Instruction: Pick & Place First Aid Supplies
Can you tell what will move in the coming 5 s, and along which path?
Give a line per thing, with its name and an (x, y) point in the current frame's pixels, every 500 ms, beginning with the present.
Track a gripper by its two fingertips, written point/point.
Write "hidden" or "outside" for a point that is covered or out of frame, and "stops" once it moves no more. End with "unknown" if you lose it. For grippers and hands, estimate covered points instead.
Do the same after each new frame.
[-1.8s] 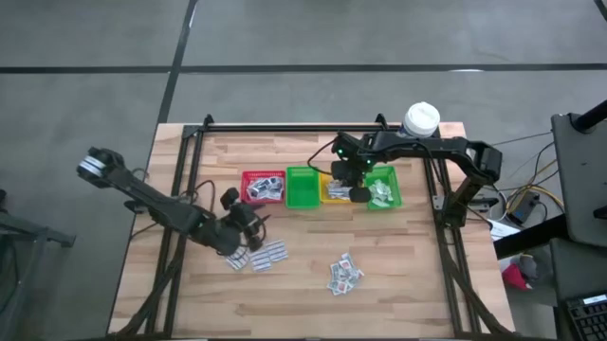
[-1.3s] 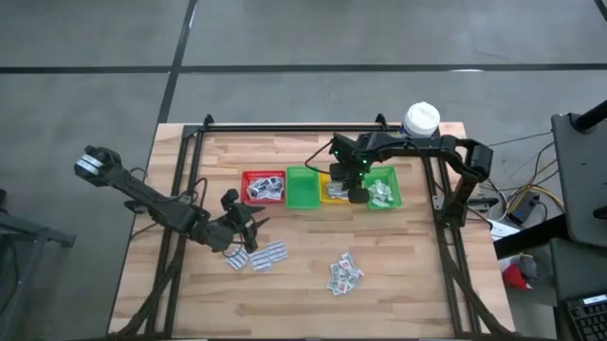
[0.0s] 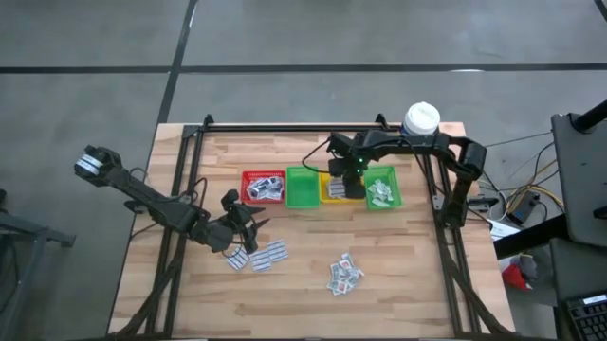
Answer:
robot's left gripper: (265, 209)/(269, 219) (266, 214)/(269, 224) (254, 224)/(258, 232) (238, 235)/(243, 240) (225, 245)/(232, 250) (220, 252)/(228, 257) (225, 255)/(233, 260) (223, 257)/(231, 262) (225, 258)/(227, 259) (226, 257)/(226, 257) (228, 252)/(228, 252)
robot's right gripper: (344, 186)/(343, 182) (343, 187)/(343, 181) (346, 205)/(345, 200) (352, 212)/(350, 208) (365, 213)/(363, 209) stops

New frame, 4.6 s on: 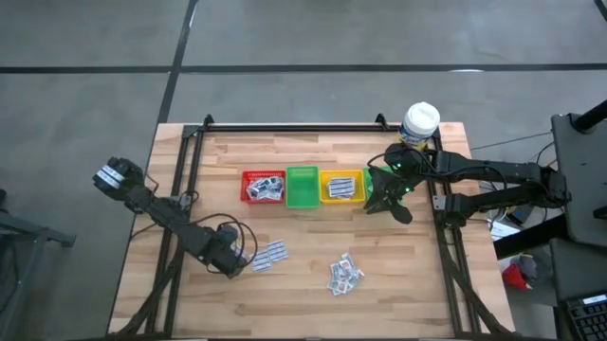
striped bandage packet: (238, 255) (239, 255) (239, 255) (240, 255) (241, 254) (242, 254) (243, 254) (243, 253) (249, 247) (272, 234) (285, 227)
robot's left gripper: (227, 256)/(227, 256) (227, 252)/(227, 252) (226, 252)/(229, 254) (228, 254)/(236, 257) (228, 254)/(236, 257) (230, 256)/(238, 260) (233, 257)/(235, 258) (232, 257)/(233, 257) (241, 245)/(241, 245) (264, 234)/(264, 234) (278, 224)/(278, 224)
robot's right gripper: (366, 214)/(364, 210) (366, 213)/(365, 210) (366, 213)/(364, 210) (366, 213)/(365, 210) (366, 213)/(365, 210) (366, 213)/(365, 210) (366, 213)/(365, 210) (366, 214)/(364, 210) (366, 213)/(365, 210) (356, 205)/(354, 201) (344, 211)/(342, 206)

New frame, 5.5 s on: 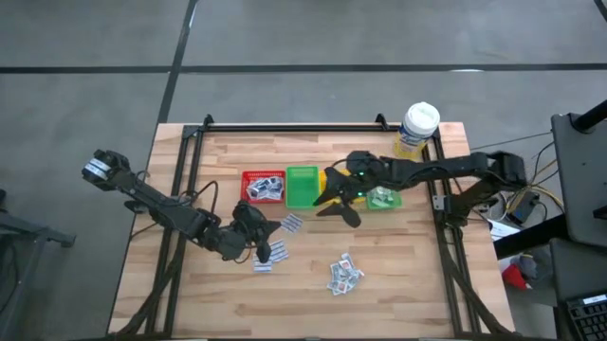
robot's right gripper: (318, 214)/(315, 206) (302, 217)/(299, 207) (295, 213)/(294, 203) (294, 212)/(293, 203) (292, 213)/(292, 205) (293, 214)/(292, 204) (292, 214)/(292, 204) (293, 217)/(292, 207) (295, 218)/(293, 208) (293, 215)/(292, 205) (289, 217)/(288, 206)

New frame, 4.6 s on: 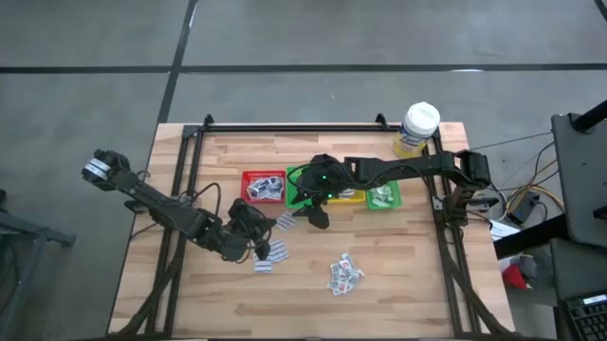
striped bandage packet: (285, 221) (285, 221) (285, 221) (286, 221) (286, 221) (306, 204) (326, 179) (334, 180) (338, 186) (340, 188) (342, 189)
robot's left gripper: (276, 221)/(276, 221) (276, 221)/(276, 221) (276, 221)/(276, 221) (276, 221)/(276, 221) (271, 210)/(276, 218) (258, 205)/(263, 213) (253, 212)/(258, 219) stops
robot's right gripper: (293, 215)/(292, 204) (288, 217)/(287, 206) (288, 219)/(287, 215) (289, 220)/(289, 220) (290, 220)/(290, 219) (307, 203)/(307, 203) (325, 178)/(325, 178) (342, 176)/(342, 176) (344, 183)/(344, 183) stops

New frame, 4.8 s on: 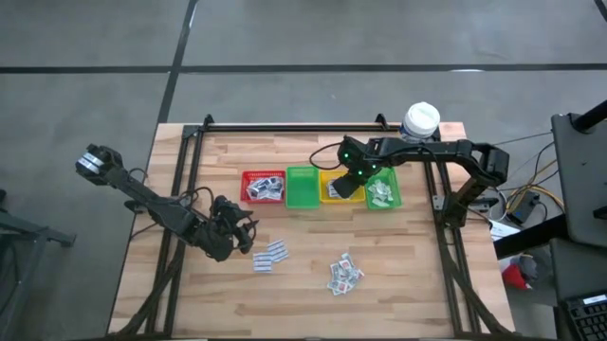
robot's left gripper: (253, 213)/(258, 221) (254, 214)/(259, 221) (254, 214)/(259, 221) (256, 223)/(260, 230) (259, 242)/(262, 250) (261, 244)/(265, 252) (255, 248)/(259, 256) (254, 246)/(256, 255) (254, 248)/(257, 257) (254, 253)/(255, 256) (255, 257)/(255, 257)
robot's right gripper: (346, 188)/(346, 188) (344, 188)/(346, 186) (348, 185)/(352, 180) (354, 195)/(356, 188) (354, 204)/(354, 197) (362, 205)/(361, 197) (369, 203)/(368, 195) stops

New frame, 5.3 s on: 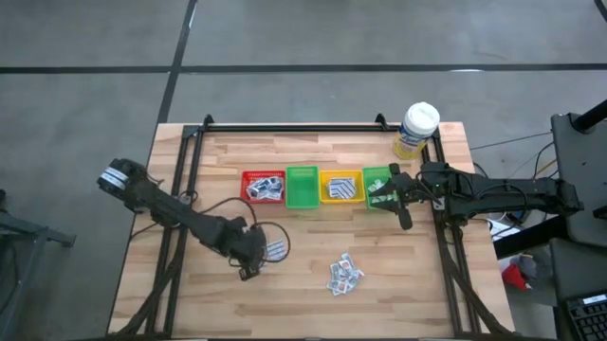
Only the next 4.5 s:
striped bandage packet: (260, 260) (288, 233) (305, 215) (317, 204) hidden hidden hidden (331, 193) (336, 190) (338, 186)
robot's left gripper: (254, 254)/(254, 254) (283, 225)/(283, 225) (306, 206)/(306, 206) (309, 194)/(309, 194) (309, 192)/(309, 192) (309, 192)/(309, 192) (308, 190)/(309, 192) (288, 185)/(292, 193) (270, 202)/(275, 209) (266, 211)/(270, 218)
robot's right gripper: (369, 205)/(368, 197) (358, 203)/(357, 196) (343, 206)/(342, 198) (326, 205)/(326, 194) (314, 204)/(315, 193) (314, 199)/(315, 195) (314, 196)/(314, 196) (328, 190)/(328, 190) (338, 179)/(338, 179) (339, 182)/(339, 181)

